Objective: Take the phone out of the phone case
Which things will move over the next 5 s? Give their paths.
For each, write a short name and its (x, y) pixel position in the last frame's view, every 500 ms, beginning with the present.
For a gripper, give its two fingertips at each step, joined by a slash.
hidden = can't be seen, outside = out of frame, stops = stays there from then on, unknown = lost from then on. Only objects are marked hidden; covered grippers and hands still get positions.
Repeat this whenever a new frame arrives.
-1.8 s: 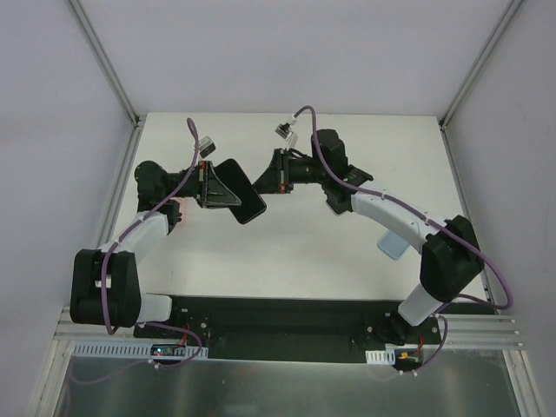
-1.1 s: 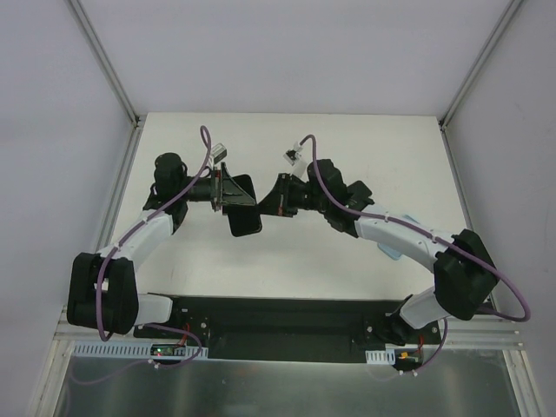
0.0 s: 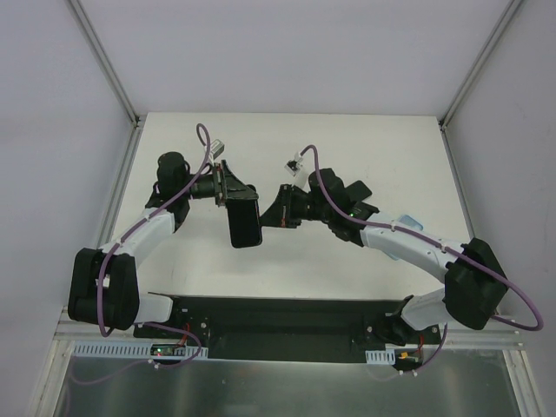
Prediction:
black phone: (244, 216) (240, 206) (240, 208) (236, 208) (236, 212) (236, 216) (243, 219) (262, 222) (290, 228) (291, 236) (288, 236)
black phone case: (244, 216) (240, 206) (240, 208) (236, 208) (236, 212) (236, 216) (243, 219) (262, 222) (290, 228) (291, 236) (288, 236)
robot's left gripper: (257, 199)/(258, 195) (255, 188)/(255, 187) (254, 190)/(254, 189) (250, 188)/(249, 187) (245, 189)/(245, 188) (246, 194)/(246, 193) (252, 204)/(253, 194) (249, 210)/(255, 199) (257, 233)/(271, 228) (267, 248)/(285, 247) (267, 245)/(287, 247)
robot's right gripper: (257, 222)/(257, 222) (253, 213)/(253, 213) (250, 215)/(254, 217) (244, 214)/(248, 217) (238, 219)/(239, 221) (238, 225)/(238, 225) (251, 226)/(251, 226) (270, 229)/(270, 229) (296, 234)/(297, 235) (296, 241)/(297, 242) (292, 241)/(293, 242)

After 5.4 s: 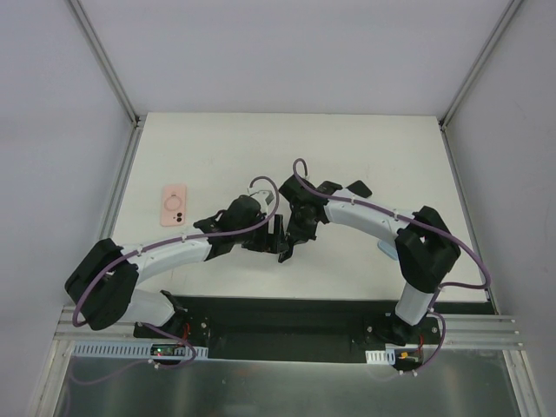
robot's left gripper: (270, 245)/(289, 248) (277, 245)/(287, 247) (284, 247)/(288, 248) (283, 246)/(287, 247) (277, 242)/(280, 242) stops

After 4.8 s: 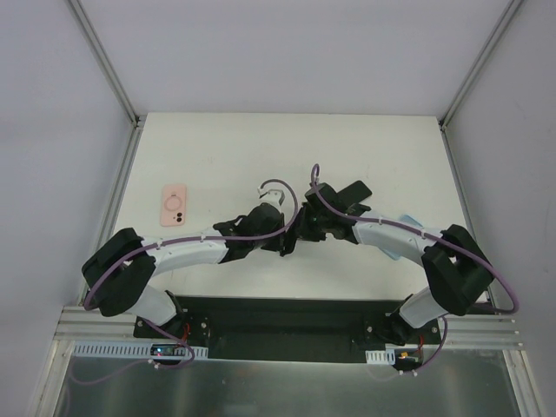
black phone: (292, 231) (290, 232) (288, 233) (286, 234) (284, 235) (281, 237) (279, 242) (280, 244) (279, 244) (273, 241) (267, 238)
black phone case: (292, 231) (290, 232) (288, 233) (286, 234) (284, 235) (281, 237) (280, 242) (281, 244) (281, 244) (287, 241) (290, 240)
robot's left gripper: (279, 239)/(281, 239) (277, 240)/(279, 240) (276, 242)/(277, 243) (274, 243)/(276, 243) (267, 244)/(269, 244) (267, 245)/(269, 245) (270, 251)/(272, 251) (271, 253)/(272, 253) (269, 253)/(270, 253) (267, 254)/(268, 254) (260, 246)/(260, 246)
robot's right gripper: (298, 238)/(298, 238) (295, 238)/(295, 239) (289, 239)/(294, 242) (286, 240)/(291, 242) (278, 241)/(283, 243) (280, 242)/(284, 244) (283, 248)/(286, 249) (285, 250)/(300, 253) (281, 250)/(295, 253) (278, 251)/(293, 254) (289, 266)/(304, 268)

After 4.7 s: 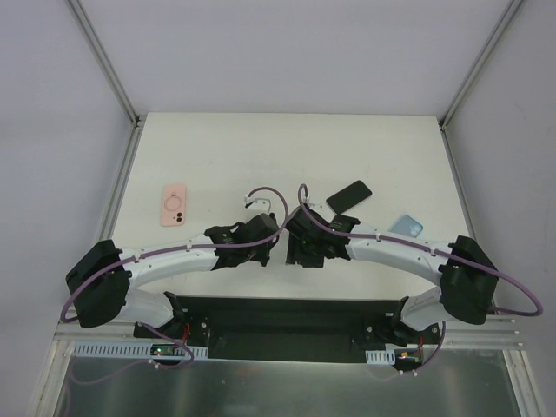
black phone: (268, 239) (265, 237) (263, 239) (262, 239) (261, 239) (260, 240) (258, 241) (257, 239) (255, 238) (255, 236) (268, 222)
black phone case: (292, 239) (288, 241) (283, 234) (276, 231) (272, 232) (268, 234) (265, 236) (266, 240) (268, 244) (268, 246) (316, 245)
robot's left gripper: (262, 248)/(263, 248) (259, 246)/(260, 246) (258, 248)/(259, 248) (257, 248)/(258, 249) (255, 249)/(256, 249) (254, 250)/(255, 250) (254, 250)/(254, 250) (251, 251)/(252, 251) (248, 254)/(248, 254) (255, 244)/(256, 244) (263, 232)/(264, 232)
robot's right gripper: (288, 262)/(303, 264) (283, 264)/(298, 267) (274, 257)/(288, 261) (264, 246)/(277, 250) (260, 246)/(273, 250) (258, 245)/(271, 249) (258, 245)/(270, 248) (255, 248)/(265, 250) (262, 249)/(271, 251) (276, 251)/(277, 252) (323, 250)/(324, 251)

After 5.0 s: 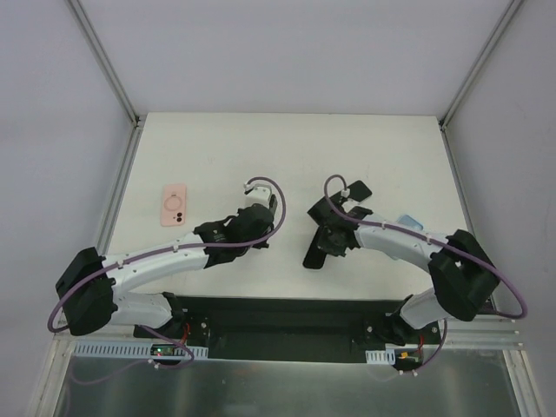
black phone: (269, 221) (295, 206) stops
black phone case: (320, 245) (355, 249) stops
phone in pink case: (174, 205) (174, 205) (174, 205) (174, 205) (174, 205) (174, 205) (174, 205) (175, 205) (180, 208) stops
robot's left gripper: (265, 231)/(266, 231) (290, 210)/(291, 210) (293, 206)/(303, 212) (277, 205)/(301, 214) (188, 205)/(218, 200) (171, 213)/(198, 206) (161, 211)/(188, 204) (170, 206)/(186, 200) (188, 205)/(208, 200) (182, 204)/(208, 196) (176, 212)/(202, 204)
robot's right gripper: (327, 250)/(328, 251) (362, 250)/(389, 263) (385, 246)/(413, 263) (393, 251)/(422, 269) (383, 246)/(413, 261) (372, 242)/(401, 254) (363, 236)/(393, 246) (362, 235)/(391, 244) (363, 233)/(393, 244) (364, 238)/(394, 248) (362, 239)/(391, 249)

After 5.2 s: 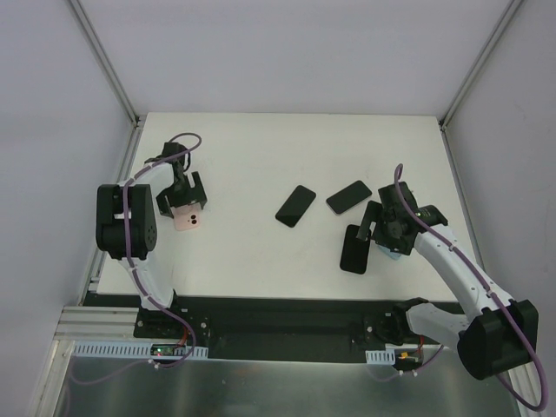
phone in pink case: (184, 209) (185, 209) (215, 220) (242, 230) (253, 235) (256, 236) (263, 236) (277, 231) (279, 233) (275, 231) (258, 228)
robot's left gripper: (175, 215)/(202, 207) (178, 216)/(200, 208) (203, 217)/(222, 212) (241, 238)/(259, 233) (246, 241)/(264, 237) (248, 241)/(266, 236) (248, 230)/(270, 225) (265, 237)/(289, 245) (266, 234)/(283, 243) (278, 239)/(279, 240) (255, 236)/(256, 236)
robot's right gripper: (362, 238)/(391, 249) (360, 238)/(389, 248) (350, 238)/(379, 247) (301, 209)/(324, 221) (264, 212)/(282, 226) (257, 224)/(260, 227) (270, 224)/(272, 225) (280, 221)/(282, 222) (284, 221)/(287, 222) (285, 221)/(288, 222) (273, 202)/(295, 212)

